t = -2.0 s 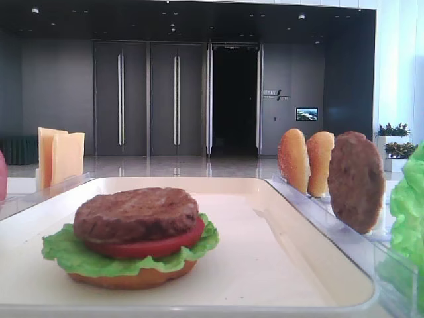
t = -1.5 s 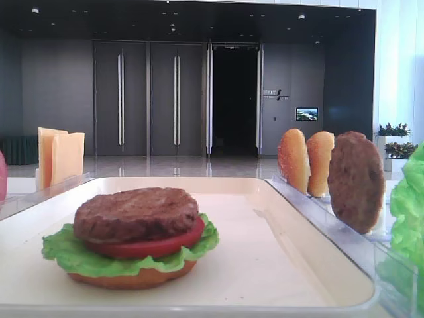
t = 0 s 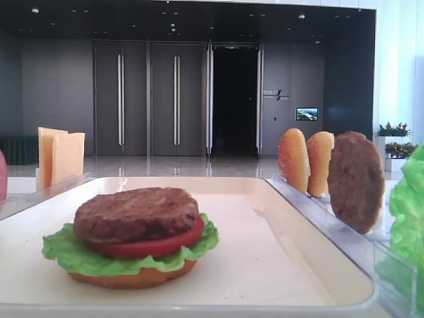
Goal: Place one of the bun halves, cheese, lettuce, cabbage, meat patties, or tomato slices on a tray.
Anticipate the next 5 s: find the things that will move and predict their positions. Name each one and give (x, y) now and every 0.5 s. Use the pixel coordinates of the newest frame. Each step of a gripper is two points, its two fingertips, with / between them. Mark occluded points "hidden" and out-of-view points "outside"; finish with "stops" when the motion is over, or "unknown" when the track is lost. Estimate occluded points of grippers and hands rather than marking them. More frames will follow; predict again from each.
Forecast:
robot's left gripper: outside outside outside (62, 83)/(86, 80) (68, 84)/(92, 81) (70, 115)/(95, 112) (72, 135)/(97, 133) (72, 144)/(96, 142) (67, 148)/(91, 147) (67, 155)/(91, 154) (76, 155)/(81, 155)

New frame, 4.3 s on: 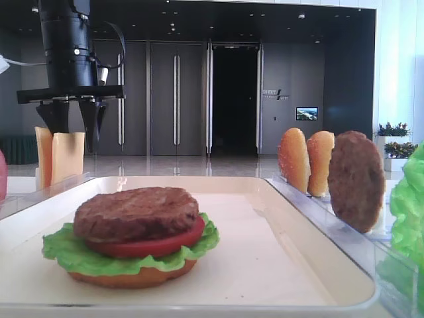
yellow cheese slice: (68, 161) (69, 161) (71, 161) (73, 147) (78, 82) (75, 45) (66, 17) hidden hidden hidden (0, 70)
robot's left gripper: (67, 153)/(91, 152) (70, 155)/(88, 154) (77, 155)/(79, 155) (82, 147)/(84, 147) (82, 78)/(84, 78) (73, 29)/(75, 28) (72, 6)/(74, 6) outside outside outside outside

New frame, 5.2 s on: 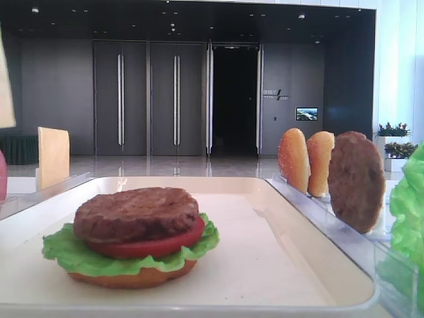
yellow cheese slice: (0, 70) (63, 123) (128, 82) (169, 59) (147, 84) (134, 109) (133, 148) (134, 159) (134, 161) (138, 159) (143, 168)
robot's left gripper: outside (51, 120)/(55, 119) (135, 96)/(138, 95) (168, 33)/(170, 30) (141, 70)/(143, 67) (117, 79)/(118, 76) (125, 116)/(127, 113) (126, 133)/(128, 130) (126, 136)/(127, 132) (128, 131)/(129, 128) (134, 136)/(135, 133)

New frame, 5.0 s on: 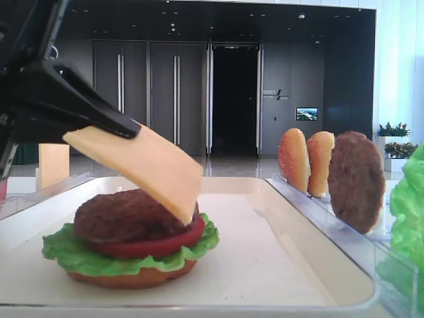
yellow cheese slice: (143, 168) (142, 173) (140, 172) (135, 178) (130, 187) (130, 195) (132, 201) stops
robot's left gripper: (134, 136)/(135, 133) (134, 146)/(135, 143) (133, 147)/(135, 144) (130, 155)/(138, 135) (123, 171)/(146, 118) (115, 176)/(141, 123) (83, 157)/(111, 109) (75, 82)/(103, 40) outside outside outside

